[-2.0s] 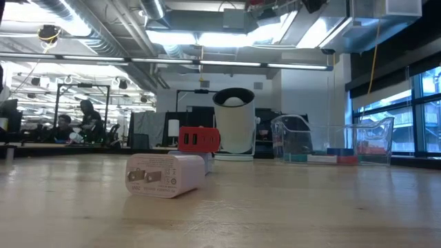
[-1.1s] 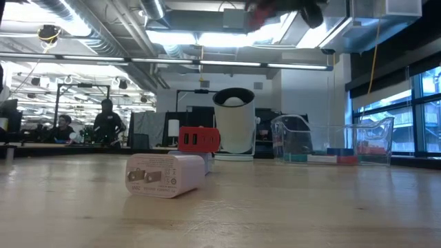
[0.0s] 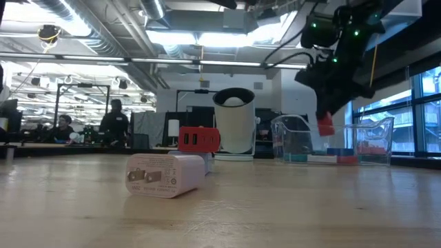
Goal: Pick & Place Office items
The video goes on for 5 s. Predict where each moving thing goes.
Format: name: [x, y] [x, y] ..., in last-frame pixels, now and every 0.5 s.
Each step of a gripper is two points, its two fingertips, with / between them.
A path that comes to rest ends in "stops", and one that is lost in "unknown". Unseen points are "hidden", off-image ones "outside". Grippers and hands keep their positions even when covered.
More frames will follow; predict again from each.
small red charger: [325, 125] [327, 130] [329, 133] hidden hidden hidden hidden hidden hidden hidden hidden
robot's left gripper: [236, 8]/[254, 4] [238, 8]/outside [240, 9]/outside [244, 20]/[265, 1] [118, 54]/[135, 29] outside outside outside outside outside outside
robot's right gripper: [319, 119]/[323, 120] [324, 128]/[328, 128] [322, 128]/[328, 128] [317, 127]/[330, 128] [305, 115]/[318, 119] [301, 112]/[313, 117] [293, 107]/[304, 112] [291, 106]/[302, 111] [286, 102]/[296, 109] stops

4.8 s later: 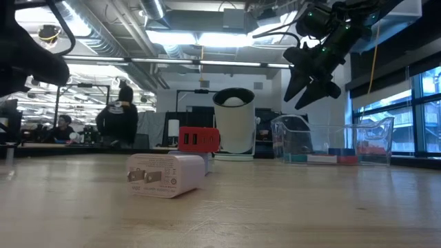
white charger: hidden hidden hidden hidden [95, 59] [205, 3] hidden hidden hidden hidden hidden
robot's left gripper: outside outside outside outside [97, 78]/[117, 69] [210, 17]/[220, 2] outside outside outside outside outside
robot's right gripper: [285, 101]/[296, 109] [285, 101]/[296, 109] [285, 101]/[296, 109] [285, 101]/[295, 109] [283, 98]/[293, 108] [261, 54]/[266, 74] outside/[247, 17] outside outside outside outside

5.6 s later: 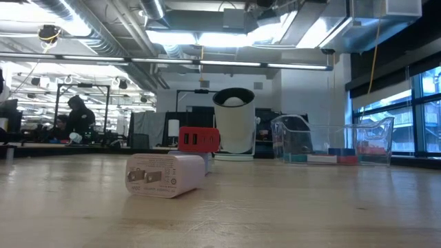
robot's left gripper: outside outside outside outside outside [211, 1]/outside outside [219, 1]/outside [227, 32]/outside [188, 69]/[189, 55] [196, 69]/[203, 56]
robot's right gripper: outside outside outside outside outside outside outside outside outside outside [333, 51]/[341, 76]

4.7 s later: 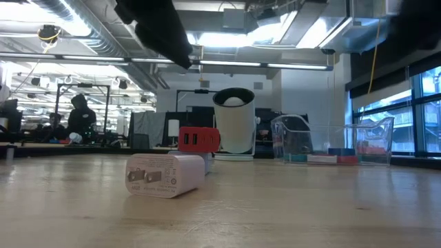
robot's left gripper: [190, 67]/[192, 54] [197, 73]/[204, 57] [197, 99]/[200, 97] [191, 123]/[193, 122] [194, 125]/[197, 125] [196, 126]/[197, 127] [195, 133]/[199, 132] [197, 132]/[200, 131] [198, 131]/[200, 130] [195, 132]/[197, 129] [205, 108]/[215, 95]
robot's right gripper: [405, 18]/[394, 60] [318, 61]/[330, 81] [314, 64]/[326, 84] [314, 64]/[326, 84] [313, 64]/[326, 84] [314, 64]/[327, 83] [314, 64]/[327, 84] [314, 64]/[327, 84] [313, 63]/[327, 84] [313, 63]/[327, 84] [314, 61]/[331, 83]

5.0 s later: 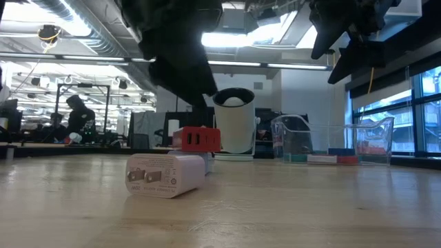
red multi-port USB charger: [197, 139] [197, 139] [197, 139] [197, 139] [197, 139] [197, 139] [197, 139] [198, 139] [205, 136] [227, 129] [228, 90]
robot's left gripper: [205, 108]/[215, 95] [237, 89]/[264, 59] [214, 93]/[250, 64] [182, 89]/[223, 69] [173, 111]/[226, 95] [164, 127]/[218, 114] [164, 151]/[220, 140] [170, 149]/[218, 140] [185, 145]/[218, 138] [214, 140]/[245, 122] [225, 96]/[250, 74]
robot's right gripper: [314, 61]/[331, 83] [314, 60]/[330, 83] [313, 60]/[330, 83] [312, 59]/[329, 82] [312, 59]/[329, 82] [312, 59]/[329, 82] [308, 55]/[325, 80] stops

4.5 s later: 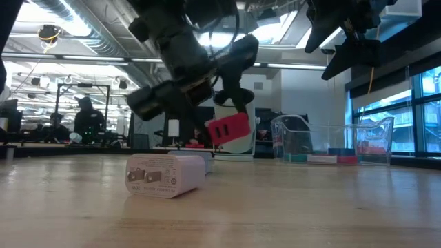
red multi-port USB charger: [227, 129] [228, 90] [229, 51] [236, 32] hidden hidden hidden hidden hidden hidden hidden
robot's left gripper: [214, 140]/[245, 122] [225, 96]/[250, 74] [223, 58]/[244, 35] [227, 49]/[249, 23] [255, 17]/outside outside outside outside outside outside outside
robot's right gripper: [307, 54]/[324, 79] [307, 54]/[323, 79] [306, 53]/[323, 79] [306, 53]/[323, 79] [306, 53]/[323, 79] [300, 50]/[316, 76] [275, 4]/[284, 42] outside outside outside outside

